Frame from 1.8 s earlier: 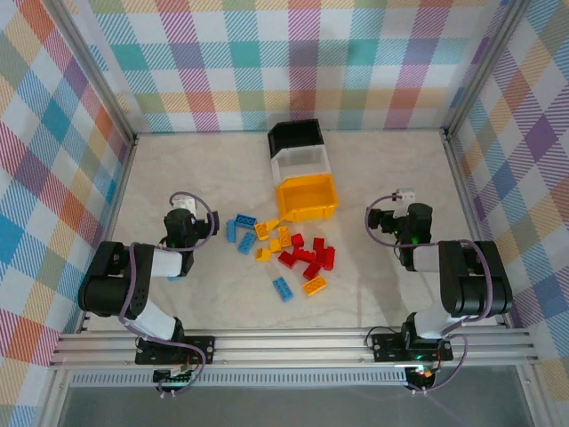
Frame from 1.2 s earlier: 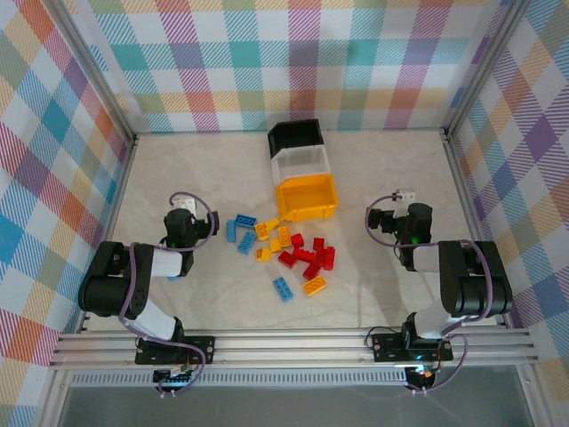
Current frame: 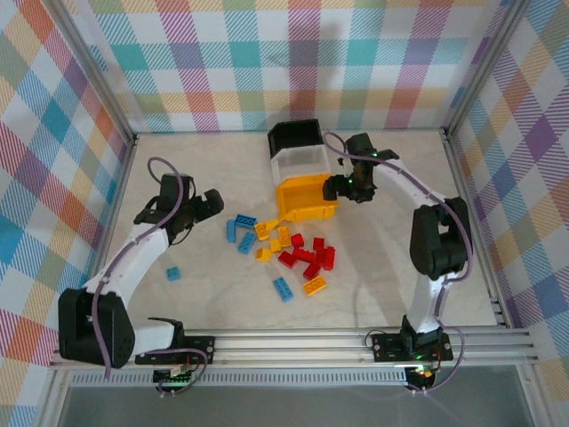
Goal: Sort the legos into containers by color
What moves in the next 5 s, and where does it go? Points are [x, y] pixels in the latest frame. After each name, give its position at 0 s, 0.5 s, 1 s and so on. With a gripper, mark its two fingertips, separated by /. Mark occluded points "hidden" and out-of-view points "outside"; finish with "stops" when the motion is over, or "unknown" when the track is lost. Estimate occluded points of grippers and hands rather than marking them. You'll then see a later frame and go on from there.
black bin: [295, 139] [296, 138] [289, 146] [277, 160] [267, 172] stops
white bin: [300, 165] [302, 165] [302, 170] [300, 180] stops
yellow bin: [307, 197] [310, 197] [316, 200] [324, 206] [331, 208] [335, 200] stops
long blue brick: [283, 288] [283, 288] [283, 288] [283, 288] [283, 288] [283, 288] [283, 288] hidden [283, 288] [285, 287] [288, 270]
small red brick: [318, 244] [318, 244] [324, 244] [333, 243] [341, 243] [341, 242] [341, 242] hidden hidden hidden hidden
robot's left gripper: [187, 214]/[215, 201] [181, 221]/[210, 207] [182, 225]/[211, 212] [184, 228]/[213, 214] [186, 223]/[215, 210] [191, 220]/[220, 206] [208, 226]/[235, 214] [187, 250]/[216, 235] [179, 262]/[209, 245] stops
robot's right gripper: [328, 197]/[351, 198] [333, 198]/[344, 197] [344, 201]/[348, 199] [345, 200]/[349, 197] [346, 189]/[353, 176] [336, 162]/[355, 149] [321, 256]/[343, 253] [284, 299]/[302, 287] [274, 294]/[291, 281] [279, 292]/[290, 283] [280, 283]/[288, 277]

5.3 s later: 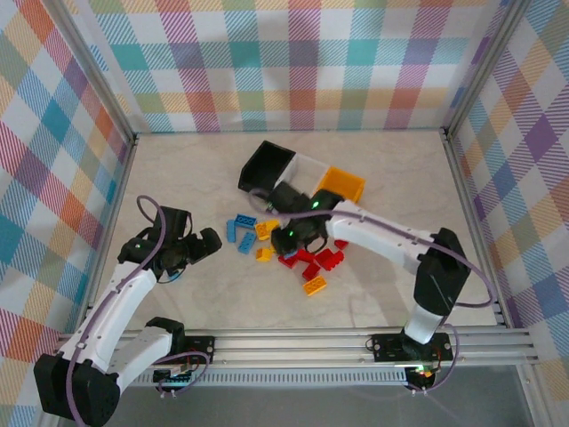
black bin: [267, 171] [267, 171] [270, 172] [277, 176] stops
white bin: [300, 184] [300, 184] [303, 185] [312, 189] stops
yellow bin: [335, 198] [335, 199] [339, 200] [348, 203] stops
long blue brick: [288, 249] [325, 200] [337, 200] [351, 200] stops
robot's left gripper: [185, 260]/[213, 243] [202, 255]/[229, 239] [200, 255]/[228, 240] [196, 257]/[224, 242] [164, 272]/[192, 251] [157, 285]/[181, 261] [165, 289]/[187, 267] [189, 281]/[211, 265] [169, 272]/[196, 252] [158, 278]/[186, 259] [168, 274]/[187, 262]
robot's right gripper: [281, 247]/[290, 242] [322, 195]/[331, 196] [331, 199]/[340, 200] [344, 197]/[357, 198] [334, 189]/[352, 190] [317, 194]/[335, 196] [314, 197]/[332, 199] [308, 202]/[325, 203] [304, 205]/[322, 206] stops

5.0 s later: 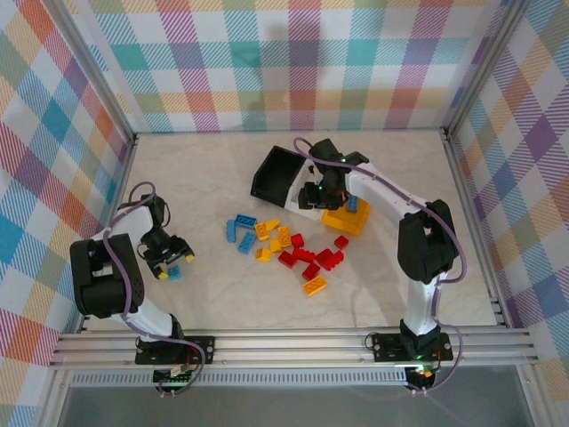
small blue brick: [173, 273] [178, 266] [177, 268] [193, 249] [260, 191] hidden hidden hidden hidden hidden hidden
robot's left gripper: [168, 274]/[187, 262] [167, 276]/[185, 265] [174, 272]/[182, 268] [194, 249]/[199, 245] [296, 186]/[301, 184] [348, 191]/[353, 189] [345, 199]/[356, 196] [329, 197]/[345, 194] [242, 223]/[262, 217] [231, 241]/[254, 235] [228, 241]/[253, 235]
robot's right gripper: [304, 207]/[318, 208] [306, 209]/[320, 210] [307, 207]/[319, 207] [319, 204]/[332, 205] [358, 203]/[371, 209] [357, 210]/[370, 217] [358, 211]/[371, 217] [354, 216]/[368, 223] [317, 248]/[337, 252] [320, 268]/[341, 273] [327, 258]/[346, 263]

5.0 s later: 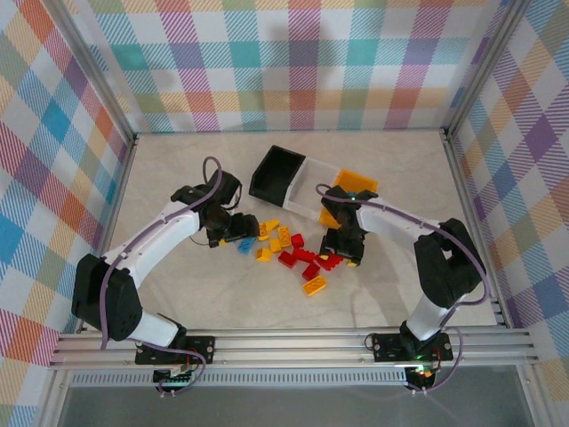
long red brick: [333, 261] [333, 261] [334, 264] [338, 262] [337, 261] [331, 267] [342, 270] [342, 270] [347, 271] [352, 270] [353, 268]
long red brick: [324, 256] [324, 258] [326, 261] [328, 259] [326, 256] [319, 263] [332, 266] [332, 267] [333, 268] [327, 268] [326, 268]
robot's right gripper: [326, 258]/[346, 263] [324, 255]/[340, 260] [329, 263]/[342, 267] [333, 261]/[341, 263] [337, 255]/[344, 256] [328, 265]/[334, 266] [336, 268]/[346, 269] [336, 265]/[350, 266] [340, 268]/[350, 269] [347, 267]/[358, 269] [348, 268]/[355, 269]

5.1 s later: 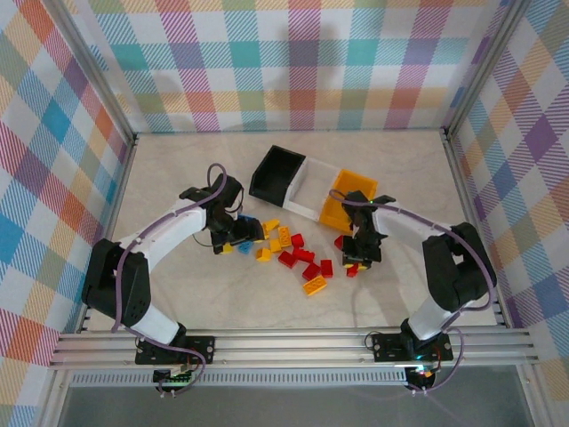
long blue brick: hidden hidden hidden [231, 230] [231, 230] [231, 230] [228, 230] [274, 193] hidden [351, 205] [352, 206]
long red brick: [354, 268] [319, 192] [316, 193] stops
robot's left gripper: [233, 249]/[258, 241] [233, 248]/[258, 240] [223, 250]/[249, 241] [226, 232]/[246, 226] [225, 231]/[241, 227] [221, 233]/[236, 230] [226, 232]/[232, 231] [273, 192]/[278, 190] [352, 201]/[357, 199] [344, 204]/[358, 200] [294, 196]/[313, 193]
robot's right gripper: [349, 266]/[356, 267] [317, 190]/[324, 192] [306, 186]/[314, 188] [310, 181]/[323, 183] [321, 200]/[335, 203] [320, 202]/[333, 206] [321, 203]/[334, 207] [349, 211]/[361, 217] [350, 209]/[361, 215] [351, 219]/[363, 225] [340, 254]/[358, 262]

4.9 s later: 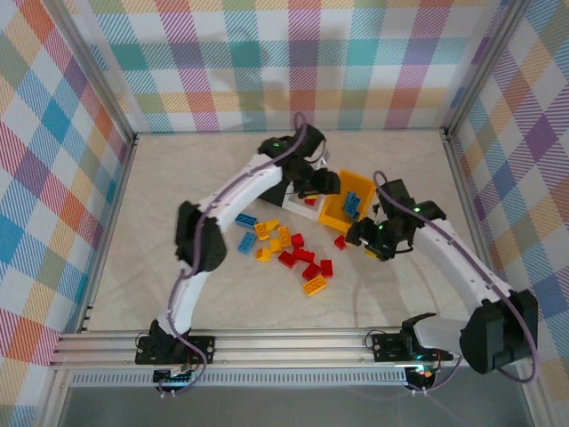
long blue brick: [247, 242] [247, 242] [247, 242] [247, 242] [247, 242] [247, 242] [247, 242] [247, 242] [246, 242] [240, 242] [247, 225]
long red brick: [326, 268] [326, 268] [326, 268] [327, 268] [331, 265] [325, 234] [312, 193] [301, 198] stops
robot's left gripper: [318, 195]/[335, 193] [242, 241]/[264, 236] [234, 241]/[258, 235] [229, 244]/[253, 238] [228, 244]/[252, 237] [230, 249]/[255, 244] [229, 254]/[255, 248] [226, 252]/[250, 249] [235, 241]/[253, 241] [237, 240]/[245, 240] [244, 225]/[252, 223]
robot's right gripper: [348, 243]/[364, 252] [329, 264]/[347, 269] [318, 258]/[335, 262] [320, 264]/[336, 266] [327, 265]/[336, 267] [319, 223]/[328, 225] [307, 185]/[315, 187] [305, 184]/[320, 187] [327, 206]/[344, 210] [329, 214]/[347, 218] [333, 219]/[350, 224]

